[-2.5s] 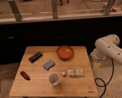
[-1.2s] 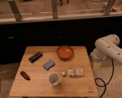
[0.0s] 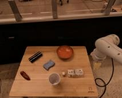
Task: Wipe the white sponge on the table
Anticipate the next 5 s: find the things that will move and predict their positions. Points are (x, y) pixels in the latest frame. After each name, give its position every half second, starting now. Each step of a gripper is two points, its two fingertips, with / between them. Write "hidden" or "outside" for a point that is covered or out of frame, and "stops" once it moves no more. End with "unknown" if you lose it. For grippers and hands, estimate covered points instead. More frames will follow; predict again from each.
robot's right gripper: (94, 70)/(91, 57) (94, 70)/(91, 57) (94, 70)/(91, 57) (94, 70)/(91, 57) (94, 70)/(91, 57) (94, 70)/(91, 57) (94, 70)/(91, 57) (93, 70)/(90, 56) (86, 69)/(82, 56) (79, 68)/(74, 55) (72, 67)/(66, 54)

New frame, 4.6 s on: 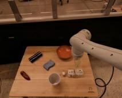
robot's right gripper: (77, 68)/(72, 55) (71, 66)/(66, 54) (66, 65)/(60, 53) (63, 64)/(56, 53) (60, 64)/(52, 54) (58, 64)/(49, 55) (56, 65)/(47, 57) (55, 65)/(45, 58) (54, 65)/(44, 59) (54, 66)/(44, 60) (54, 67)/(44, 62)

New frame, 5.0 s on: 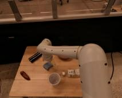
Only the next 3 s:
blue-grey sponge: (49, 65) (49, 65) (49, 65) (50, 66) (52, 66) (52, 66) (53, 67)
robot's right gripper: (54, 67)/(44, 62) (54, 68)/(44, 64) (53, 68)/(44, 65) (50, 67)/(46, 66) (51, 66)/(50, 66) (51, 67)/(50, 66) (52, 68)/(51, 67)

